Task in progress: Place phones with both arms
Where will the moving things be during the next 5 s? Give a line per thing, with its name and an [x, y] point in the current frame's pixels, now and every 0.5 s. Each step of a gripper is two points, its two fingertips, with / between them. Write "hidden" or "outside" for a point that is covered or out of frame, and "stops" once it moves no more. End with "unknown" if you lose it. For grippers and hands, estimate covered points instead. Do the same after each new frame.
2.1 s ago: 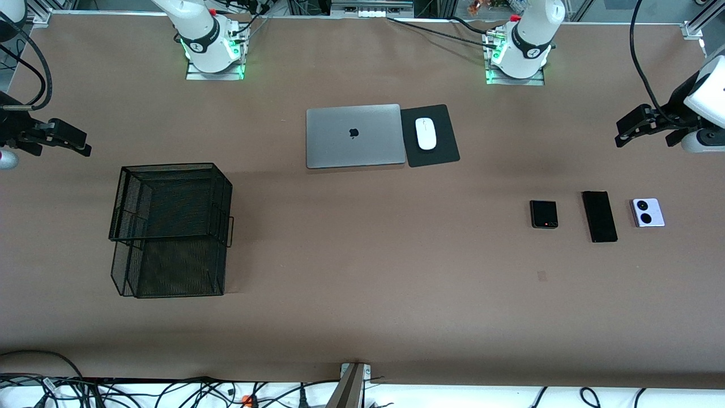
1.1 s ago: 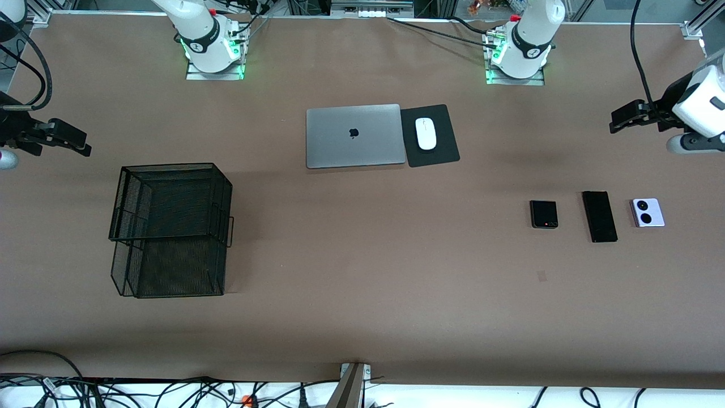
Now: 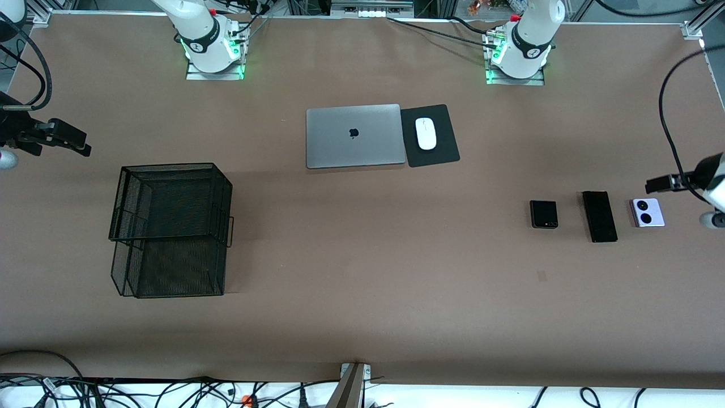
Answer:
robot's left gripper: [648, 189]/[691, 184] [665, 203]/[701, 200] [647, 209]/[680, 209] [633, 212]/[663, 212] [631, 213]/[661, 213] [634, 217]/[660, 218] [637, 216]/[667, 222] [543, 226]/[572, 230] [430, 212]/[458, 213] [398, 216]/[423, 215] [391, 218]/[419, 217]

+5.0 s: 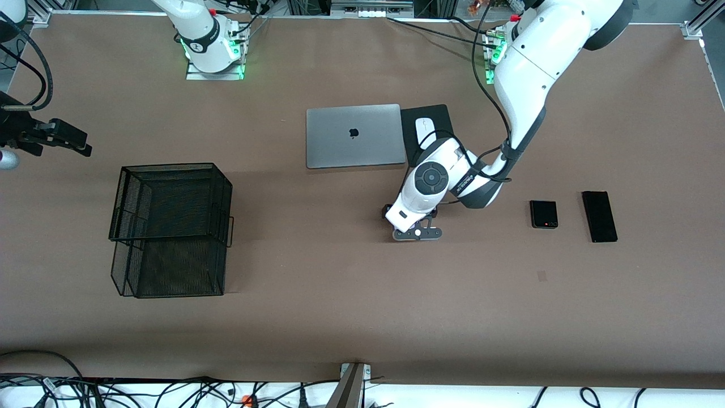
robot's left gripper: [391, 218]/[419, 217] [407, 227]/[437, 225] [481, 225]/[516, 219] [565, 230]/[601, 225] [606, 225]/[641, 221] [592, 226]/[622, 225] [587, 220]/[617, 219] stops
robot's right gripper: [43, 152]/[88, 153] [48, 154]/[92, 155] [96, 176]/[139, 172] [222, 202]/[261, 194] [329, 209]/[363, 203] [371, 204]/[402, 199] [382, 202]/[411, 197] [383, 212]/[412, 209] [389, 211]/[419, 208] stops

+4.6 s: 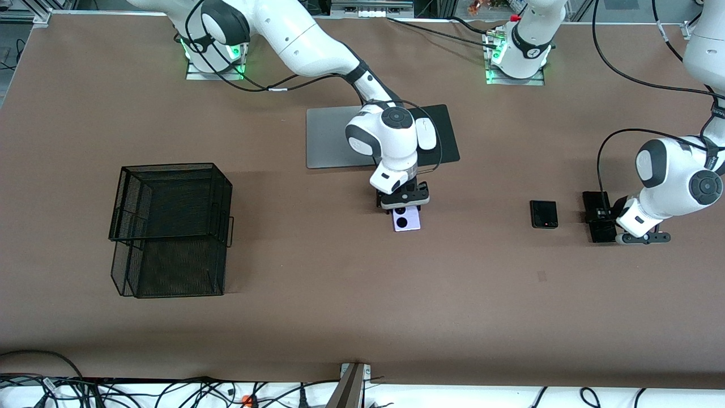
lavender folded flip phone: [406, 216] [404, 218] [390, 219] [343, 217] [238, 228] [148, 244] [155, 269] [164, 277] stops
long black smartphone: [599, 216] [599, 216] [601, 219] [603, 220] [530, 217] [454, 214] [397, 211] [379, 211] stops
robot's left gripper: [588, 220]/[611, 219] [588, 220]/[611, 219] [587, 221]/[611, 220] [593, 222]/[619, 223] [528, 221]/[556, 221] [439, 219]/[466, 217] [382, 215]/[406, 212] [367, 214]/[391, 210] [386, 226]/[415, 220] [495, 237]/[531, 229] [566, 231]/[601, 224]
robot's right gripper: [389, 214]/[418, 210] [390, 215]/[415, 212] [379, 217]/[405, 215] [325, 207]/[358, 205] [195, 216]/[231, 212] [125, 236]/[158, 231] [135, 265]/[165, 263] [152, 270]/[179, 269] [149, 271]/[181, 270] [119, 255]/[154, 252] [160, 223]/[199, 222]

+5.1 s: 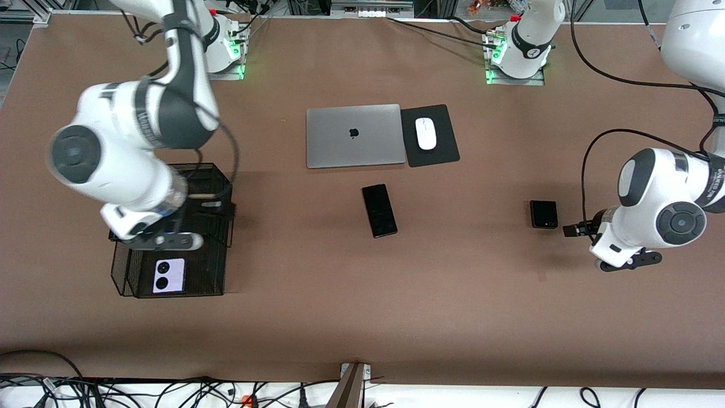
long black smartphone: [379, 211] [379, 211] [379, 211] [379, 211] [379, 211] [379, 211] [379, 211] [379, 211] [377, 212] [369, 207] [309, 202]
black folded flip phone: [544, 214] [544, 214] [544, 214] [544, 214] [544, 214] [544, 214] [547, 215] [555, 218] [573, 218] [564, 216] hidden
robot's left gripper: [569, 229]/[603, 222] [536, 219]/[568, 218] [537, 212]/[566, 212] [533, 212]/[563, 212] [530, 207]/[559, 208] [526, 208]/[554, 208] [528, 208]/[552, 209] [535, 212]/[558, 212] [559, 209]/[587, 210] [550, 205]/[580, 206] [474, 196]/[503, 195]
robot's right gripper: [191, 216]/[229, 216] [287, 198]/[324, 204] [347, 193]/[380, 198] [360, 205]/[391, 208] [364, 213]/[394, 210] [368, 209]/[397, 204] [366, 211]/[394, 205] [362, 211]/[390, 205] [364, 210]/[387, 206] [357, 204]/[382, 200] [294, 200]/[325, 200]

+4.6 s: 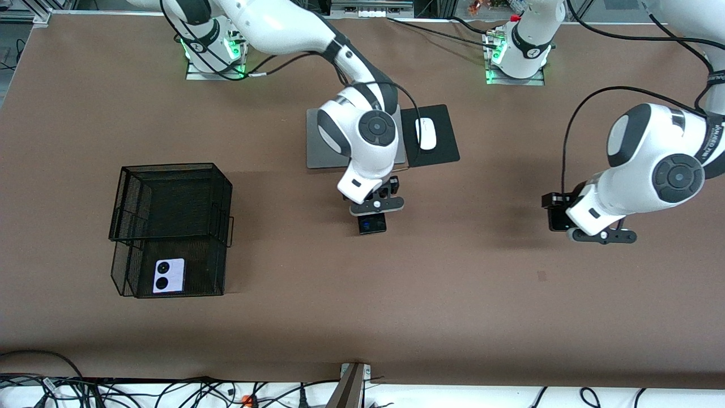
long black smartphone: [368, 206] [302, 201] [236, 196] [184, 192] [184, 195] stops
black folded flip phone: [563, 215] hidden hidden hidden hidden hidden hidden hidden [364, 190] hidden hidden
robot's left gripper: [546, 204]/[576, 205] [466, 195]/[494, 193] [410, 199]/[436, 198] [381, 201]/[405, 200] [371, 195]/[395, 195] [359, 190]/[382, 191] [351, 185]/[377, 186] [373, 195]/[404, 193] [454, 202]/[490, 200] [530, 199]/[571, 201] [599, 167]/[649, 166]
robot's right gripper: [353, 202]/[380, 199] [283, 202]/[314, 202] [181, 194]/[213, 194] [171, 181]/[199, 182] [169, 189]/[196, 190] [169, 195]/[202, 198] [151, 190]/[188, 192] [166, 187]/[203, 191] [261, 199]/[295, 206] [332, 194]/[363, 204] [352, 196]/[381, 206]

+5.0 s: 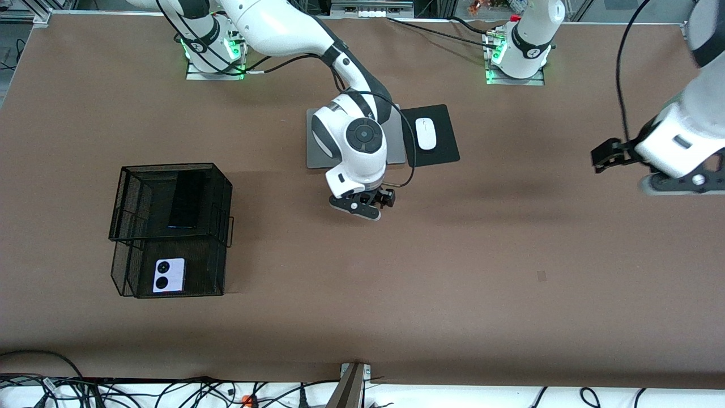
robot's left gripper: [598, 168]/[648, 166] [625, 166]/[670, 163] [620, 148]/[669, 146] [620, 145]/[669, 144] [616, 143]/[664, 141] stops
robot's right gripper: [352, 196]/[381, 206] [357, 185]/[385, 195] [353, 183]/[381, 191] [351, 180]/[379, 186] [349, 181]/[377, 187] [350, 183]/[377, 188] [351, 186]/[374, 190] [346, 177]/[372, 183] [273, 165]/[306, 170] [140, 197]/[175, 192] [122, 206]/[151, 200]

